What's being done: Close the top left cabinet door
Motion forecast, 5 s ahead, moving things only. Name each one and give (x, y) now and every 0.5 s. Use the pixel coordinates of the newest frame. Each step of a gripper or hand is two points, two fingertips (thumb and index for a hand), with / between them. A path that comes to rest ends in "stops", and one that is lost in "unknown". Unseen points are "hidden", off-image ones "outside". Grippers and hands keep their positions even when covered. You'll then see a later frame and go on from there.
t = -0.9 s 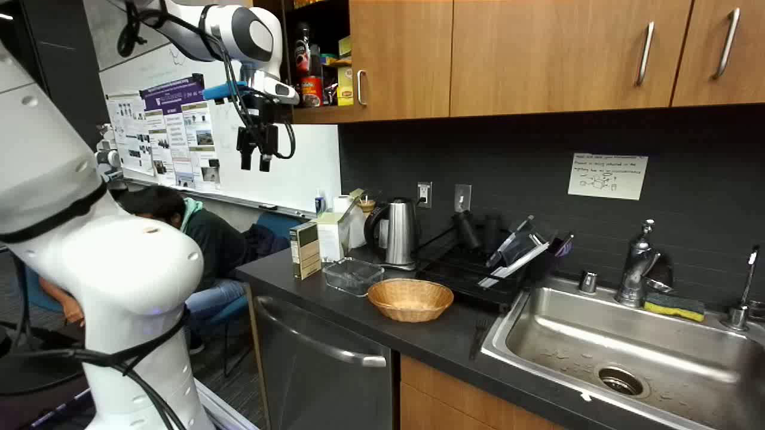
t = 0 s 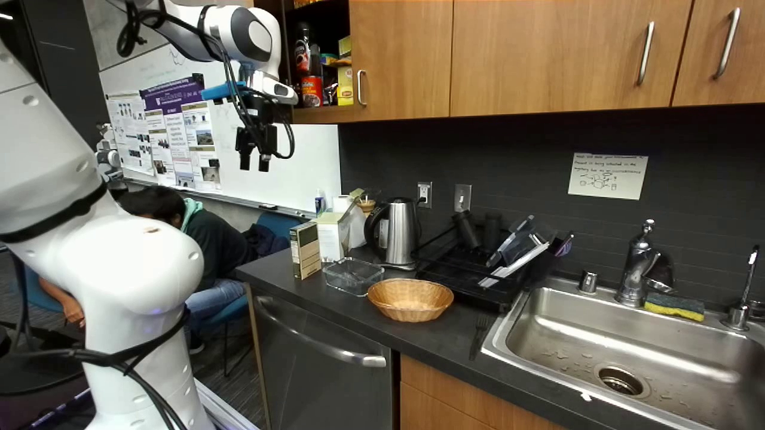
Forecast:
wooden cabinet door: (258, 36) (258, 36) (258, 36) (258, 36) (262, 36) (268, 36) (274, 38) (281, 42) (287, 48) (305, 52) (316, 55)
black robot gripper: (245, 170)/(264, 171) (243, 168)/(263, 168) (240, 167)/(263, 165) (238, 166)/(262, 162) (235, 166)/(261, 162) (239, 164)/(266, 161) (251, 162)/(280, 159) (261, 159)/(291, 157) (270, 158)/(299, 155) (284, 155)/(311, 150) (286, 152)/(312, 147)
human hand: (85, 317)/(81, 327) (86, 314)/(83, 324) (87, 312)/(85, 322) (89, 309)/(86, 319) (91, 310)/(88, 323) (92, 312)/(88, 326) (92, 310)/(90, 321) stops

